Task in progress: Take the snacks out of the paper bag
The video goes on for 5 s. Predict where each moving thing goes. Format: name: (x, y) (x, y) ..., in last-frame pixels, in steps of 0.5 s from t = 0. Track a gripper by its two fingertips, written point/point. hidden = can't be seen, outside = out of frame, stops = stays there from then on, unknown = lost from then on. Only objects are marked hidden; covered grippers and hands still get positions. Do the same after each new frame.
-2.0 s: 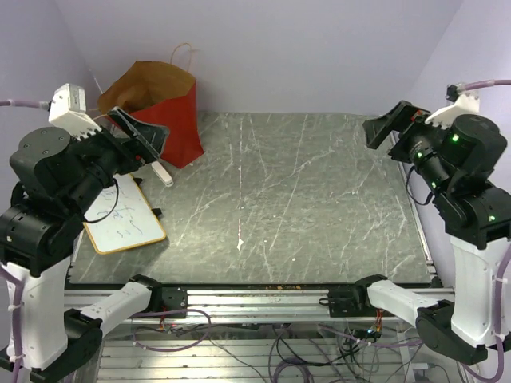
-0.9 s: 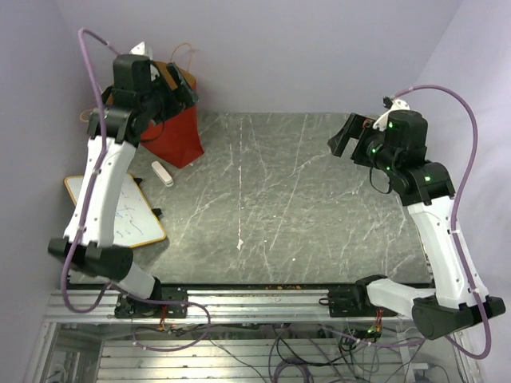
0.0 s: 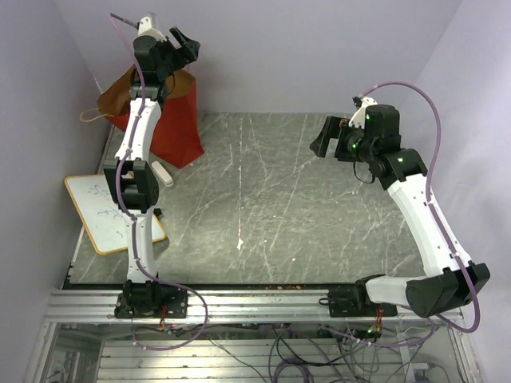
red paper bag: (156, 114) (156, 114) (155, 115) (160, 119) (192, 123) (224, 139) (248, 156) (261, 164) (266, 165) stops
robot's left gripper: (182, 53)/(200, 46) (190, 61)/(202, 56) (200, 56)/(200, 56) (213, 63)/(213, 63) (238, 80)/(238, 80) (269, 107)/(269, 107) (295, 128)/(295, 128) (318, 153)/(318, 153) (308, 142)/(322, 143) (224, 108)/(241, 102) (213, 118)/(226, 106)
robot's right gripper: (311, 146)/(338, 149) (311, 146)/(338, 149) (309, 144)/(336, 147) (304, 140)/(330, 145) (302, 140)/(326, 146) (303, 141)/(327, 147) (307, 139)/(333, 148) (315, 138)/(341, 149) (318, 125)/(344, 135) (308, 130)/(332, 141) (300, 153)/(319, 166)

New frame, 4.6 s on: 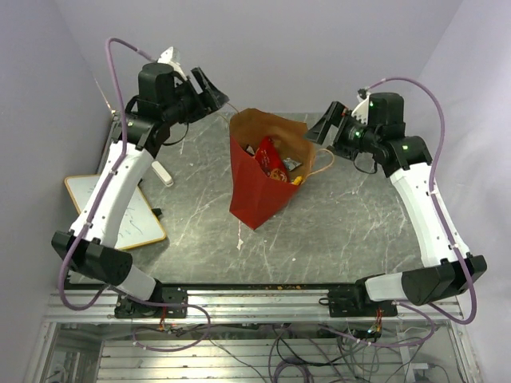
red paper bag: (267, 165) (267, 165) (267, 165) (263, 162) (229, 145) (219, 170) (226, 183) (228, 186) stops
red cookie packet: (271, 164) (271, 164) (271, 164) (265, 159) (228, 140) (217, 158) (222, 165) stops
purple M&M's packet: hidden hidden hidden hidden (220, 166) (206, 183) (209, 191) (210, 193) stops
yellow M&M's packet: (292, 184) (292, 184) (292, 184) (285, 181) (237, 170) (226, 186) (230, 195) (231, 196) stops
small silver snack packet: (291, 164) (291, 164) (291, 164) (284, 160) (252, 141) (238, 158) (246, 165) (248, 167) (248, 167) hidden hidden
brown candy packet: (250, 152) (250, 152) (250, 152) (244, 148) (211, 134) (201, 151) hidden hidden hidden hidden hidden
robot's left gripper: (210, 108)/(229, 99) (217, 117)/(229, 106) (228, 104)/(231, 102) (230, 97)/(230, 97) (208, 77)/(208, 77) (226, 111)/(226, 111) (233, 127)/(233, 127) (235, 128)/(235, 128) (234, 130)/(234, 130) (232, 135)/(232, 135) (231, 138)/(231, 138)
robot's right gripper: (304, 136)/(326, 148) (300, 154)/(318, 167) (300, 154)/(315, 164) (303, 152)/(305, 153) (251, 159)/(252, 159) (249, 204)/(251, 204) (269, 206)/(279, 207) (286, 192)/(316, 189) (267, 181)/(286, 156) (235, 198)/(232, 169) (223, 195)/(217, 177)

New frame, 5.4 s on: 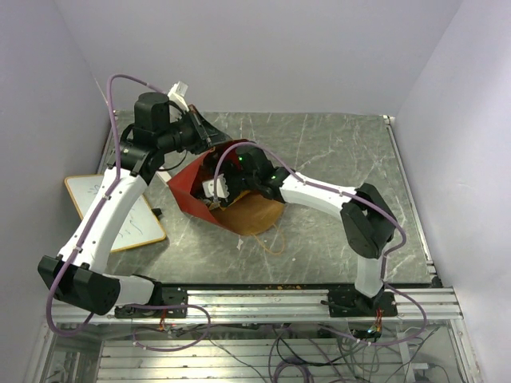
red paper bag: (228, 188) (228, 192) (227, 205) (224, 217) (221, 215) (218, 214) (216, 210) (213, 204) (213, 206) (216, 206) (218, 207)
red cookie packet: (221, 170) (221, 172) (221, 183) (220, 195) (216, 197) (213, 198) (217, 195) (226, 188) (257, 175) (302, 155) (313, 153)
purple M&M's packet: hidden (208, 201) (208, 214) (206, 228) (200, 228) (196, 227) (198, 222) (202, 211) stops
yellow M&M's packet: (229, 199) (232, 201) (233, 214) (234, 229) (232, 231) (228, 234) (225, 227) (220, 214) stops
small silver snack packet: hidden hidden hidden hidden hidden (254, 210) hidden hidden (223, 186) stops
robot's left gripper: (230, 138)/(230, 138) (228, 140)/(228, 140) (220, 148)/(220, 148) (215, 147)/(215, 147) (206, 138)/(206, 138) (204, 134)/(204, 134) (207, 134)/(207, 134) (205, 134)/(205, 134) (208, 142)/(208, 142) (209, 152)/(209, 152) (211, 165)/(211, 165)
robot's right gripper: (214, 192)/(209, 173) (209, 180)/(209, 178) (215, 193)/(214, 192) (212, 197)/(212, 196) (211, 192)/(211, 191) (209, 189)/(209, 188) (203, 194)/(203, 193) (212, 176)/(212, 175) (259, 150)/(260, 149) (309, 120)/(310, 120) (309, 126)/(310, 126)

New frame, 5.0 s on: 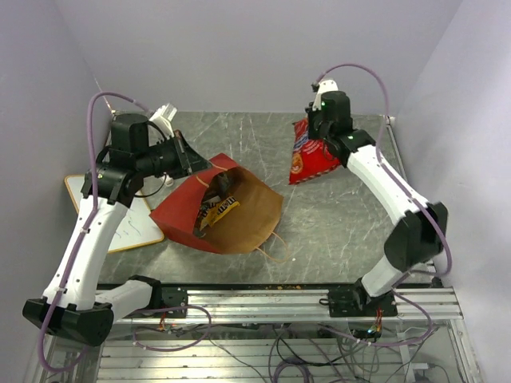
red cookie packet: (313, 152) (312, 169) stops
robot's left gripper: (211, 165)/(211, 165) (213, 182)/(213, 182) (213, 172)/(213, 172) (218, 175)/(218, 175) (220, 174)/(220, 174) (219, 170)/(219, 170) (218, 172)/(218, 172) (218, 163)/(218, 163) (218, 176)/(218, 176) stops
robot's right gripper: (310, 124)/(311, 124) (335, 156)/(336, 157) (332, 162)/(346, 166) (316, 164)/(335, 167) (280, 226)/(294, 223) (261, 249)/(264, 247) (257, 257)/(267, 247) (268, 243)/(283, 223) (264, 232)/(268, 208) (232, 241)/(230, 220) (205, 223)/(208, 202)

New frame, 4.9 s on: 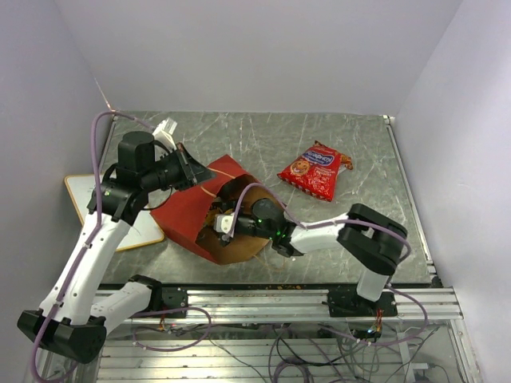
purple M&M's packet: hidden hidden hidden (211, 216) (224, 221) (249, 208) (282, 185) (309, 185) (310, 207) (314, 219) (317, 220)
robot's left gripper: (216, 174)/(216, 174) (216, 178)/(216, 178) (213, 177)/(213, 177) (210, 177)/(210, 177) (207, 178)/(207, 178) (209, 180)/(209, 180) (211, 186)/(211, 186) (212, 185)/(212, 185) (212, 185)/(212, 185) (214, 186)/(214, 186) (217, 183)/(217, 183)
robot's right gripper: (208, 225)/(210, 204) (202, 218)/(205, 198) (197, 217)/(198, 209) (205, 211)/(205, 210) (233, 212)/(233, 211) (259, 200)/(260, 199) (296, 180)/(297, 179) (319, 178)/(320, 178) (311, 209)/(312, 209) (324, 212)/(331, 215) (304, 207)/(324, 214)

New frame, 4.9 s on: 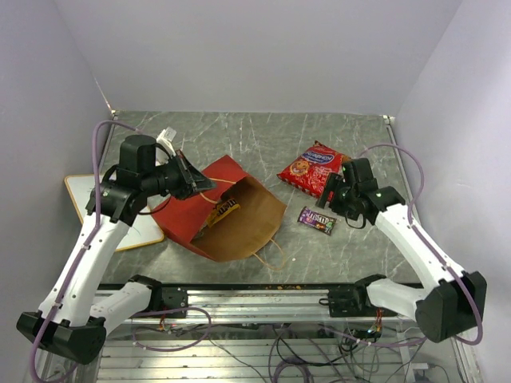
yellow M&M's packet: (221, 211) (221, 211) (221, 211) (217, 213) (216, 220) (214, 220) (214, 220) (215, 220) (216, 221) (220, 221) (223, 220)
small silver snack packet: hidden hidden hidden hidden hidden hidden hidden hidden (212, 206) (239, 211) (278, 203)
robot's left gripper: (216, 184)/(216, 184) (218, 181)/(218, 181) (217, 180)/(217, 180) (213, 176)/(213, 176) (211, 179)/(211, 179) (214, 176)/(214, 176) (212, 177)/(212, 177) (210, 178)/(210, 178) (210, 175)/(210, 175) stops
robot's right gripper: (317, 204)/(337, 212) (259, 226)/(280, 219) (222, 240)/(241, 217) (217, 203)/(240, 186) (217, 191)/(237, 178) (213, 190)/(232, 180) (222, 184)/(226, 182) (219, 195)/(220, 195) (213, 207)/(213, 206) (239, 225)/(239, 224) (274, 209)/(274, 208)

